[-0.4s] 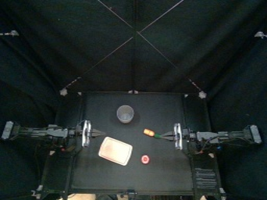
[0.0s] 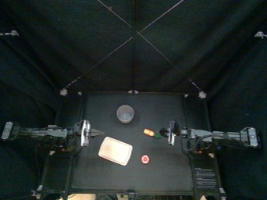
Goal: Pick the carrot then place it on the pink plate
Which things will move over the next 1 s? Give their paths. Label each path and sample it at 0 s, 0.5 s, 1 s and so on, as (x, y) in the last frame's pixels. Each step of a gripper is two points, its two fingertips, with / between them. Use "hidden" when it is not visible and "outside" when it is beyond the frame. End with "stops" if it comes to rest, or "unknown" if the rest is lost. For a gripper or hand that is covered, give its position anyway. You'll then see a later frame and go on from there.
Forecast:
right gripper: (159, 131)/(159, 133) (157, 129)/(155, 137) (152, 128)/(149, 140)

